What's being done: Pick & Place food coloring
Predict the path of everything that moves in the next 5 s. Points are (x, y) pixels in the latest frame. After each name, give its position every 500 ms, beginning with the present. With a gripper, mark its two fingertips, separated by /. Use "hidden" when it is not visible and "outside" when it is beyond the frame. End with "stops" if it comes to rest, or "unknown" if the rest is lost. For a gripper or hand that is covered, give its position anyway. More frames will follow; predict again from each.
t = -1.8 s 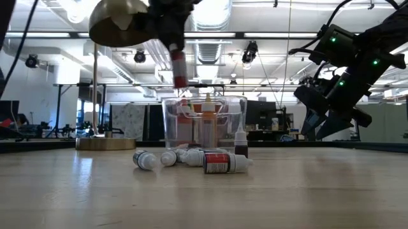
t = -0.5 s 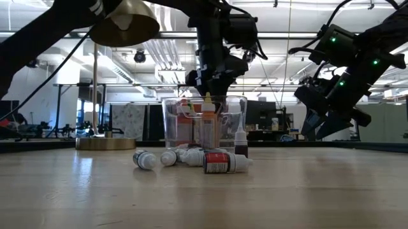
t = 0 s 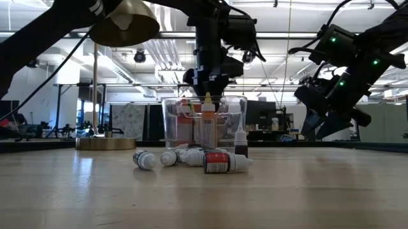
small maroon dropper bottle: (241, 142) (241, 142) (241, 142) (241, 142) (241, 142) (241, 142) (241, 142) (241, 142) (241, 142) (245, 115) (238, 83)
robot's left gripper: (208, 112)/(212, 112) (204, 104)/(209, 106) (203, 82)/(209, 82) (191, 35)/(199, 34) (172, 23)/(181, 22) (126, 46)/(135, 40) (86, 73)/(91, 65) (72, 87)/(77, 80) (72, 88)/(75, 82) (73, 86)/(77, 80) (78, 83)/(82, 75)
robot's right gripper: (303, 136)/(316, 139) (303, 136)/(316, 139) (303, 136)/(316, 139) (296, 131)/(307, 136) (288, 109)/(291, 116) (272, 101)/(273, 112) (255, 133)/(255, 139) (232, 145)/(236, 148) (235, 145)/(240, 147) (241, 137)/(243, 139) (233, 52)/(235, 54)

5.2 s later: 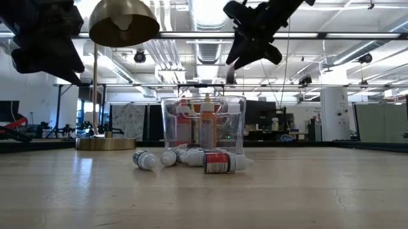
small maroon dropper bottle: (231, 73) (235, 141) (235, 141) (235, 141) (235, 141) (235, 141) (235, 141) (235, 141) (233, 141) stops
small blue-labeled dropper bottle: (145, 160) (145, 160) (145, 160) (145, 160) (144, 160) (147, 160) (185, 95) (215, 63) (221, 74) hidden hidden
robot's left gripper: (80, 81)/(84, 73) (80, 80)/(86, 70) (104, 90)/(94, 86) (124, 125)/(102, 128) (158, 152)/(139, 156) (149, 167)/(137, 170) (162, 113)/(159, 113) (213, 68)/(215, 67) (214, 56)/(222, 53) (182, 73)/(178, 66) (228, 88)/(223, 80)
robot's right gripper: (227, 64)/(232, 68) (240, 54)/(245, 63) (263, 82)/(265, 90) (308, 73)/(317, 87) (341, 83)/(343, 92) (343, 101)/(348, 106) (314, 59)/(323, 70) (312, 42)/(319, 52) (308, 41)/(316, 51) (309, 66)/(318, 71) (319, 80)/(327, 85)

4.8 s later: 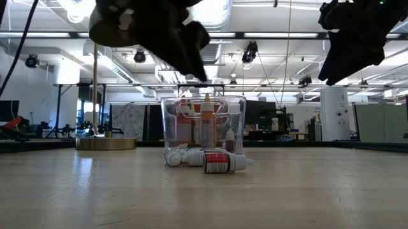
small red-labeled dropper bottle: (227, 163) (227, 163) (227, 163) (237, 105) (244, 70) hidden hidden hidden hidden hidden hidden
robot's left gripper: (201, 81)/(188, 77) (241, 130)/(240, 126) (232, 165)/(237, 172) (236, 161)/(237, 162) (232, 56)/(234, 56) (210, 56)/(216, 58) (197, 62)/(188, 57) (191, 128)/(172, 133) (185, 148)/(170, 153) (165, 163)/(155, 166) (179, 143)/(178, 143)
robot's right gripper: (320, 80)/(327, 84) (320, 81)/(328, 85) (321, 82)/(328, 86) (322, 83)/(329, 86) (321, 72)/(329, 78) (319, 67)/(328, 74) (320, 73)/(326, 77) (321, 78)/(327, 81) stops

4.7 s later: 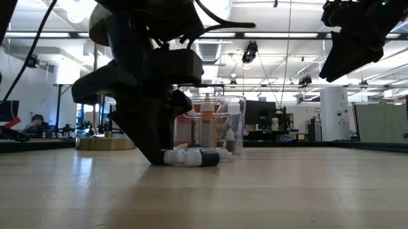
small dark green dropper bottle: (200, 158) (200, 158) (200, 158) (200, 158) (200, 158) (202, 157) (201, 157) (211, 123) (233, 57) hidden hidden
robot's left gripper: (166, 162)/(158, 164) (201, 89)/(201, 88) (212, 65)/(216, 65) (212, 42)/(213, 35) (216, 105)/(217, 97) (205, 150)/(211, 153) (197, 164)/(202, 169) (199, 156)/(199, 156) (229, 67)/(232, 66) (228, 12)/(234, 10) (215, 93)/(207, 93)
robot's right gripper: (321, 78)/(327, 81) (321, 78)/(328, 81) (321, 78)/(328, 82) (321, 78)/(327, 81) (324, 84)/(330, 86) (329, 91)/(335, 93) stops

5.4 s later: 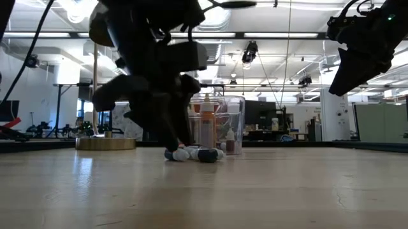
small indigo dropper bottle: (176, 154) (173, 155) (203, 87) hidden hidden hidden hidden hidden hidden hidden hidden
small dark teal dropper bottle: (205, 155) (205, 155) (205, 155) (205, 155) (205, 155) (205, 155) (205, 155) (203, 151) (226, 72) hidden hidden
robot's left gripper: (188, 143)/(179, 149) (180, 159)/(173, 163) (205, 99)/(204, 99) (218, 22)/(224, 26) (227, 33)/(226, 24) (212, 131)/(198, 136) (217, 150)/(209, 156) (210, 152)/(209, 153) (229, 74)/(230, 75) outside outside
robot's right gripper: (331, 93)/(337, 95) (330, 93)/(337, 95) (330, 93)/(337, 95) (328, 92)/(336, 95) (328, 92)/(336, 94) (329, 92)/(336, 94) (328, 92)/(337, 95) (328, 92)/(337, 95) (325, 90)/(334, 94) (278, 69)/(279, 76) (226, 131)/(233, 130)

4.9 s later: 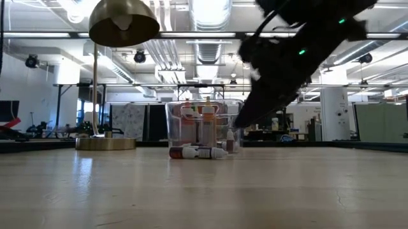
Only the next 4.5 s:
small purple-labeled dropper bottle: (213, 153) (212, 153) (210, 105) hidden hidden hidden hidden hidden hidden hidden
small orange-labeled dropper bottle: (184, 153) (184, 153) (178, 153) (175, 153) (175, 153) (175, 153) (174, 154) (184, 157) (194, 160) (195, 159)
robot's left gripper: outside (121, 11)/outside (117, 9)/outside (114, 35)/(111, 26) (111, 49)/(107, 40) (104, 49)/(97, 38) (90, 45)/(79, 32) (89, 42)/(79, 29) stops
robot's right gripper: (238, 122)/(243, 123) (200, 153)/(210, 151) (210, 155)/(214, 155) (211, 69)/(216, 73) (204, 53)/(213, 66) (165, 112)/(176, 115) (157, 146)/(171, 145) (179, 157)/(182, 157) (191, 84)/(193, 86) (189, 135)/(193, 136)

